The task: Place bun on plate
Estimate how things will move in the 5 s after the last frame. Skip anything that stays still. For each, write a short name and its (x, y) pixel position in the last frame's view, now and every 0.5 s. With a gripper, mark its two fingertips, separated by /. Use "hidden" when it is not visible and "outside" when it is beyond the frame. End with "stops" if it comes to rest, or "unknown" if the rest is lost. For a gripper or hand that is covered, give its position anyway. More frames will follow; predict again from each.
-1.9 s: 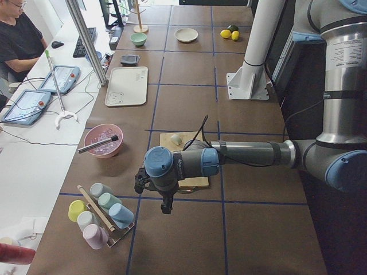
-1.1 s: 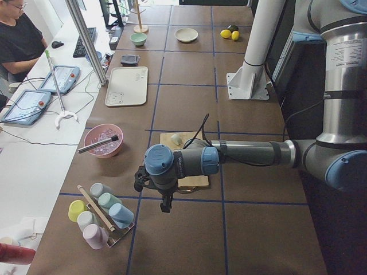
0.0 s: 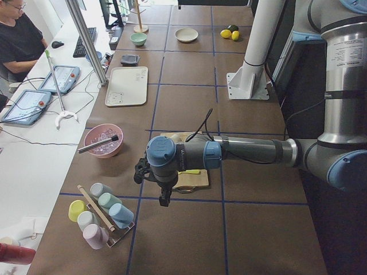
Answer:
cream round plate: (186, 35) (186, 35) (186, 35) (186, 35) (185, 36) (185, 36) (178, 38) (177, 48) (179, 62) (182, 75) (183, 82)
robot's left gripper: (168, 202)/(173, 181) (167, 198)/(172, 176) (167, 195)/(173, 174) (167, 194)/(172, 173) (167, 193)/(172, 173) (166, 191)/(171, 170) (166, 190)/(171, 169) (167, 191)/(172, 170) stops
robot's right gripper: (180, 9)/(179, 5) (181, 20)/(180, 16) (183, 27)/(183, 23) (185, 31)/(185, 27) (186, 31)/(186, 29) (186, 30)/(186, 30) (180, 29)/(180, 29) (179, 49)/(179, 49) (187, 70)/(187, 70) (188, 74)/(188, 73) (188, 73)/(188, 73)

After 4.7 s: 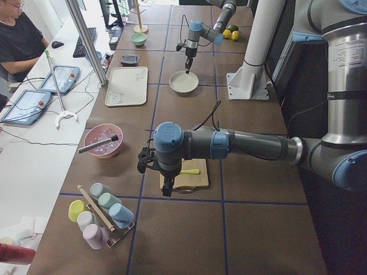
robot's left gripper: (169, 192)/(174, 171) (169, 192)/(173, 171) (167, 189)/(172, 168) (167, 168)/(173, 150) (179, 137)/(182, 122) (177, 131)/(179, 118) (168, 137)/(170, 125) (170, 143)/(172, 131) (174, 145)/(176, 132) (175, 145)/(177, 132) (177, 145)/(179, 133)
robot's right gripper: (188, 74)/(188, 74) (188, 73)/(188, 73) (185, 72)/(186, 70) (178, 61)/(182, 57) (171, 48)/(173, 41) (169, 32)/(169, 25) (172, 20)/(171, 14) (172, 18)/(171, 12) stops

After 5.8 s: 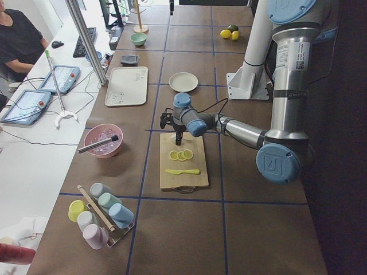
small white bun: (176, 139) (176, 139) (176, 139) (175, 134) (173, 122) (174, 108) (183, 84) (182, 77) (182, 79) (182, 83) (182, 84)
robot's left gripper: (179, 145)/(181, 135) (178, 146)/(180, 136) (177, 146)/(178, 138) (176, 143)/(176, 140) (176, 136)/(176, 135) (175, 112)/(175, 111) (185, 86)/(185, 86) (183, 78)/(183, 77) (183, 83)/(182, 81) (183, 85)/(182, 81) (183, 84)/(182, 78)

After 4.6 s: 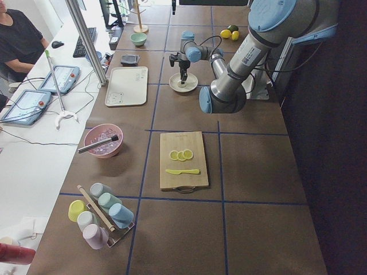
robot's left gripper: (183, 85)/(182, 81) (183, 83)/(181, 75) (177, 84)/(177, 75) (166, 103)/(170, 93) (152, 135)/(159, 121) (146, 176)/(155, 159) (149, 198)/(158, 179) (157, 205)/(163, 184) stops
robot's right gripper: (174, 15)/(174, 9) (174, 15)/(174, 9) (175, 11)/(174, 6) (179, 4)/(177, 0) (182, 2)/outside stops

